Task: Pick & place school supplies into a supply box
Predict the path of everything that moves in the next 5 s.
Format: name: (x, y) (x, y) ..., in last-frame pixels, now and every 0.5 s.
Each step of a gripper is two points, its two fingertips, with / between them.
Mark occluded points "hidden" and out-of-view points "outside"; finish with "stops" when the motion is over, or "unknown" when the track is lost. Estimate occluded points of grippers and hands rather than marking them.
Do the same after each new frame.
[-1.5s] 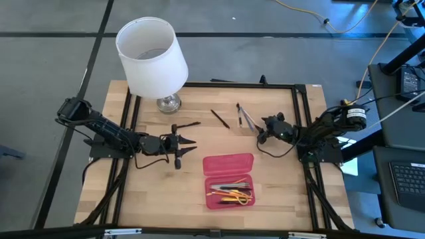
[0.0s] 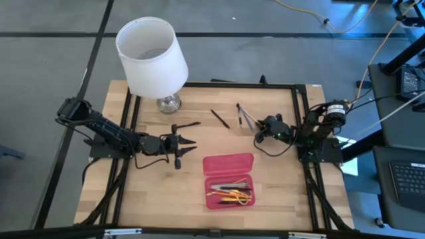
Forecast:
light pink pencil: (250, 117) (251, 117) (253, 117) (252, 113) (249, 112) (240, 140) (231, 167) (226, 183) (226, 187) stops
robot's right gripper: (257, 125)/(258, 124) (256, 125)/(257, 124) (254, 123)/(255, 122) (253, 113)/(254, 112) (252, 114)/(253, 112) (242, 132)/(242, 130) (236, 167)/(236, 164) (234, 186)/(234, 184) (233, 188)/(233, 185) (234, 192)/(234, 189) (251, 193)/(250, 189)

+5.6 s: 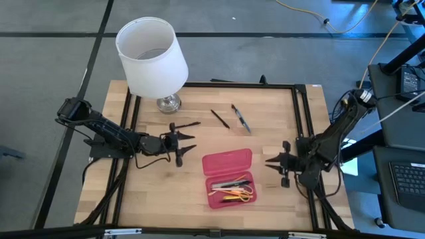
black pen with grip: (188, 125) (188, 125) (188, 125) (188, 125) (188, 125) (188, 125) (188, 124) (188, 125) (189, 127) (194, 122) (199, 127)
robot's left gripper: (195, 137)/(197, 145) (194, 131)/(197, 141) (187, 122)/(190, 129) (181, 121)/(183, 126) (183, 122)/(185, 126) (184, 124)/(186, 128) (186, 127)/(187, 130) (187, 129)/(187, 130) (189, 128)/(190, 129) (193, 122)/(194, 122) (199, 125)/(199, 126)

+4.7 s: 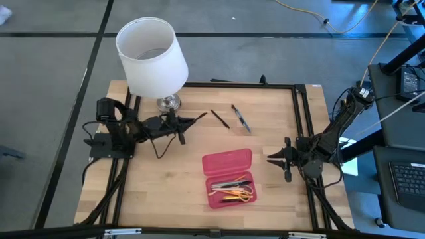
black pen with grip: (196, 119) (201, 132) (217, 158) (231, 182) (232, 192) (229, 193) (227, 195) stops
robot's left gripper: (195, 120)/(196, 121) (201, 132)/(201, 133) (220, 158)/(220, 159) (231, 183)/(231, 184) (232, 193)/(232, 194) (229, 192)/(229, 195) (230, 191)/(230, 195) (214, 177)/(214, 181) (198, 160)/(198, 164) (190, 150)/(191, 153) (191, 145)/(192, 149)
robot's right gripper: (267, 161)/(267, 158) (267, 161)/(267, 158) (267, 161)/(267, 158) (267, 161)/(267, 158) (267, 161)/(267, 158) (267, 161)/(267, 158) (267, 160)/(267, 157) (265, 145)/(266, 143) (265, 133)/(267, 130) (265, 131)/(270, 126) (259, 130)/(263, 125)

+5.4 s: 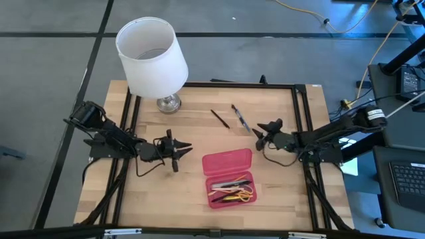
gray-blue pen: (244, 121) (244, 121) (244, 121) (243, 121) (243, 120) (245, 119) (247, 115) (245, 115) (233, 154) (227, 185) (227, 187)
robot's right gripper: (252, 129)/(257, 124) (249, 129)/(254, 125) (246, 130)/(250, 126) (244, 131)/(248, 127) (247, 129)/(247, 129) (248, 129)/(249, 128) (252, 121)/(253, 121) (254, 118)/(254, 117) (248, 161)/(248, 160) (240, 189)/(240, 188) (239, 191)/(239, 189)

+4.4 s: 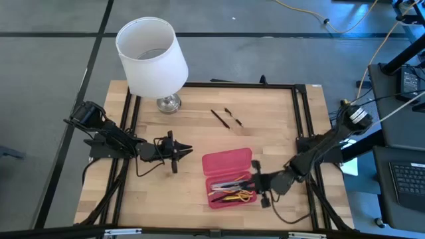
robot's left gripper: (193, 147)/(193, 150) (193, 147)/(193, 150) (193, 147)/(193, 150) (193, 147)/(193, 150) (192, 145)/(194, 151) (192, 144)/(194, 153) (199, 135)/(201, 142) (214, 128)/(214, 136) (214, 127)/(215, 136) (215, 130)/(215, 141) (219, 126)/(219, 139)
robot's right gripper: (241, 188)/(241, 186) (239, 191)/(239, 190) (241, 193)/(240, 189) (259, 187)/(258, 182) (263, 180)/(262, 176) stops

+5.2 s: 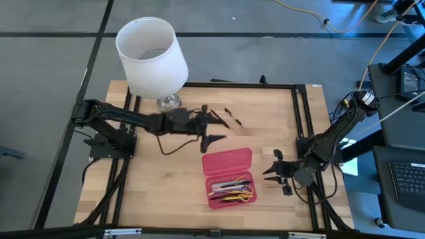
slim black pen: (220, 119) (220, 119) (220, 119) (220, 119) (220, 119) (220, 119) (220, 120) (220, 121) (220, 126) (220, 130) (219, 131)
robot's left gripper: (226, 123)/(226, 135) (218, 104)/(219, 116) (226, 107)/(225, 118) (223, 115)/(222, 124) (221, 115)/(220, 124) (219, 115)/(218, 124) (218, 117)/(218, 125) (216, 118)/(219, 126) (214, 128)/(216, 135) (213, 133)/(215, 138) (215, 135)/(215, 136)
robot's right gripper: (264, 179)/(263, 175) (264, 179)/(263, 175) (262, 175)/(261, 171) (260, 172)/(260, 168) stops

